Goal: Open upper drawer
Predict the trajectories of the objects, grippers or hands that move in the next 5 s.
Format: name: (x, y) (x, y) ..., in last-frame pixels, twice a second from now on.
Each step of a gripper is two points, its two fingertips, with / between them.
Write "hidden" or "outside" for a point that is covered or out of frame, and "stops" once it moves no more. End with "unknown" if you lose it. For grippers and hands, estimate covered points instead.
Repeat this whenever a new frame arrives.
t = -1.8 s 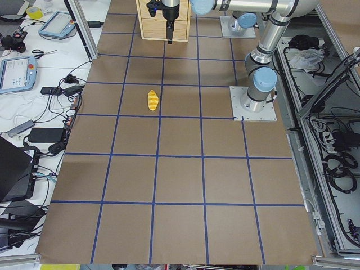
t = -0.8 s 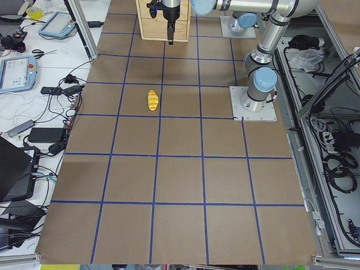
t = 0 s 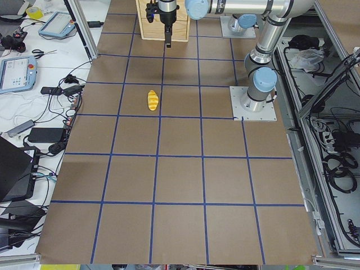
robot's left gripper: (171, 48)/(171, 35) (165, 46)/(165, 33) (158, 36)/(159, 22) (159, 27)/(160, 14) (161, 24)/(160, 10) (162, 21)/(160, 8) (163, 19)/(161, 6) (164, 20)/(162, 8) (164, 21)/(162, 9) stops

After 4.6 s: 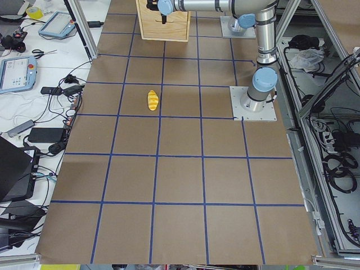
wooden drawer with black handle: (163, 7) (163, 7) (163, 7) (163, 7) (163, 9) (163, 11) (162, 13) (162, 16) stops
robot's left gripper: (164, 23)/(162, 11) (164, 24)/(161, 12) (163, 24)/(161, 13) (164, 25)/(162, 13) (164, 27)/(161, 15) (161, 30)/(159, 18) (159, 33)/(156, 22) (158, 35)/(154, 24) (157, 37)/(155, 26) stops

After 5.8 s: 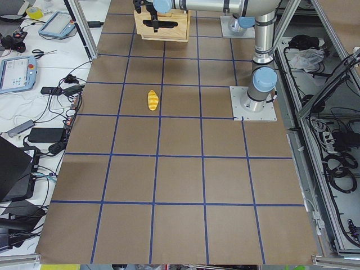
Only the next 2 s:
robot's left gripper: (157, 33)/(153, 21) (150, 31)/(148, 19) (149, 45)/(151, 34) (162, 47)/(164, 37) (166, 45)/(167, 34)

